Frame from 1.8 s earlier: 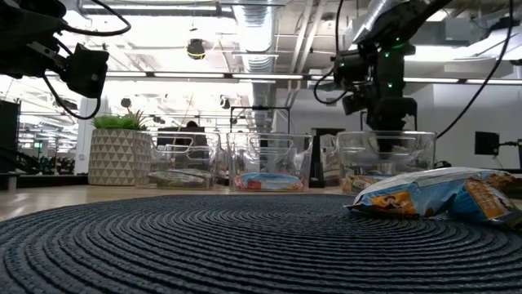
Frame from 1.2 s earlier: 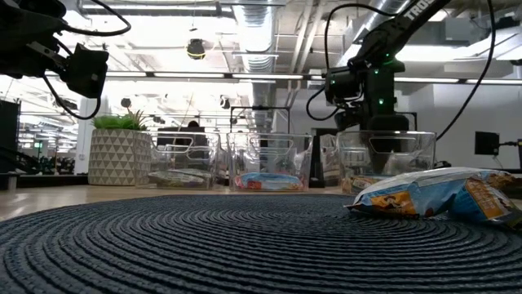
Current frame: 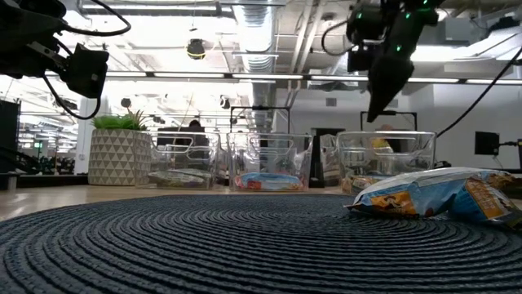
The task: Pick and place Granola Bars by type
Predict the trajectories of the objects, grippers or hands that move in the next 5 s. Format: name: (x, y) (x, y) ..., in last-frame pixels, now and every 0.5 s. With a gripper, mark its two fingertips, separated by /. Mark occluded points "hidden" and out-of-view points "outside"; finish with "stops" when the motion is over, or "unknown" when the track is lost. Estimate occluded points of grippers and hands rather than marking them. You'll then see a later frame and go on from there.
blue and orange granola bar: (481, 201) (481, 201) (481, 201) (481, 201) (481, 201) (481, 201) (488, 201) (492, 202) (490, 202) stops
robot's right gripper: (368, 120)/(367, 121) (353, 81)/(353, 83) (350, 63)/(347, 66) (399, 55)/(378, 69) (446, 105)/(401, 121) (473, 174)/(414, 181) (439, 189)/(398, 191) (443, 208)/(416, 208) (432, 201)/(418, 201) (409, 177)/(398, 178) (423, 186)/(412, 187)

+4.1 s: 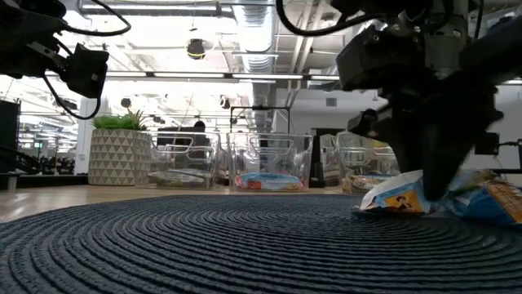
blue and orange granola bar: (424, 191) (421, 191) (417, 191) (412, 189) (397, 180) (355, 143) (303, 90) (296, 79) (329, 100) (356, 108) (365, 129)
robot's right gripper: (426, 195)/(413, 196) (412, 178)/(401, 179) (422, 186)/(414, 186) (421, 187)/(419, 187) (418, 187)/(418, 187) (366, 149)/(366, 149) (290, 69)/(290, 69) (290, 73)/(290, 73) (327, 99)/(327, 99) (358, 108)/(358, 108) (363, 124)/(363, 124)

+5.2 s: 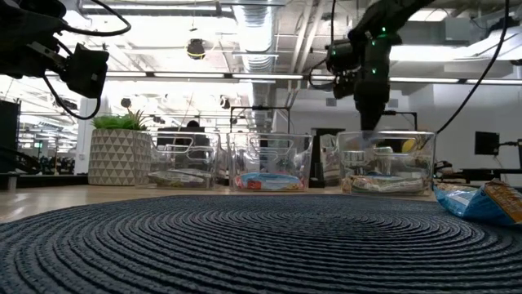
blue and orange granola bar: (367, 142) (368, 152) (370, 162) (371, 171) stops
robot's right gripper: (364, 138)/(364, 138) (371, 166)/(371, 166) (370, 171)/(370, 171) (362, 159)/(362, 159) (349, 106)/(346, 107) (377, 69)/(365, 70) (455, 53)/(401, 55) (494, 111)/(424, 112) outside/(448, 166) outside/(455, 202) (498, 215)/(470, 212)

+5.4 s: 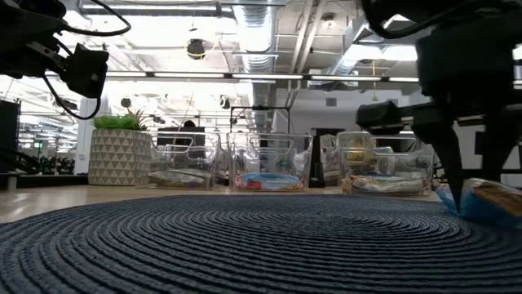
blue and orange granola bar: (484, 202) (389, 158) (305, 97) (268, 59) (273, 71) (279, 83) (316, 96) (352, 104) (365, 119) (365, 146) (368, 165)
robot's right gripper: (477, 210)/(465, 209) (395, 168)/(391, 169) (302, 102)/(300, 103) (262, 56)/(261, 58) (256, 55)/(255, 56) (272, 84)/(272, 85) (315, 100)/(316, 101) (351, 108)/(352, 108) (361, 119)/(361, 119) (362, 149)/(362, 149) (365, 171)/(366, 171)

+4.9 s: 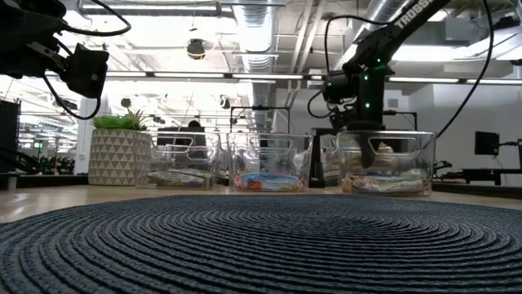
blue and orange granola bar: (367, 163) (374, 172) stops
robot's right gripper: (364, 167)/(364, 167) (369, 179)/(369, 179) (370, 180)/(371, 180) (358, 157)/(360, 157) (343, 94)/(344, 96) (365, 38)/(362, 43) (427, 18)/(417, 29) (448, 28)/(437, 39) (449, 33)/(439, 43) (436, 37)/(428, 46) (423, 53)/(417, 61)

